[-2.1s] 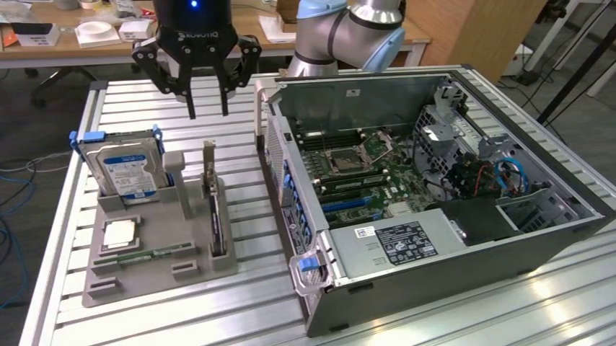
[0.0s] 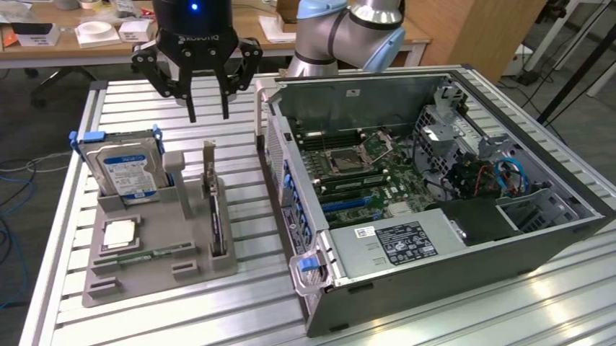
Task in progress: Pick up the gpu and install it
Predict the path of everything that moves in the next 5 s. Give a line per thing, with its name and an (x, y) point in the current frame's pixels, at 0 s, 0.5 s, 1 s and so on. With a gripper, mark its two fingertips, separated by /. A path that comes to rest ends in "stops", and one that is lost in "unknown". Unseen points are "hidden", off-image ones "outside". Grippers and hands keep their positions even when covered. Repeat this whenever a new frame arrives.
gripper: (227, 128)/(196, 129) (227, 128)/(196, 130) (227, 129)/(196, 131) (227, 131)/(196, 133) (227, 134)/(195, 136) (227, 137)/(195, 139) (227, 139)/(195, 142) (227, 142)/(195, 144) (227, 144)/(194, 147) stops

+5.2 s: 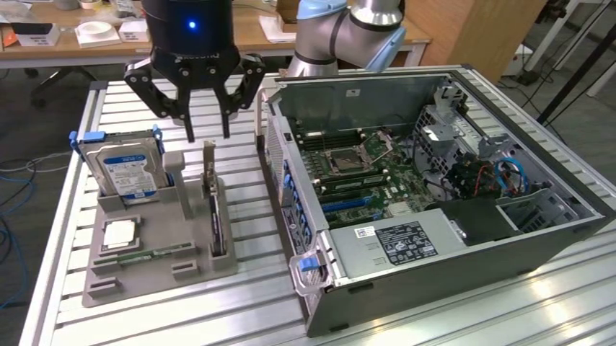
gripper: (227, 150)/(194, 152) (226, 152)/(193, 155) (226, 153)/(192, 156) (226, 153)/(192, 156) (226, 155)/(193, 157) (226, 157)/(193, 159) (226, 158)/(193, 161) (226, 160)/(193, 162) stops

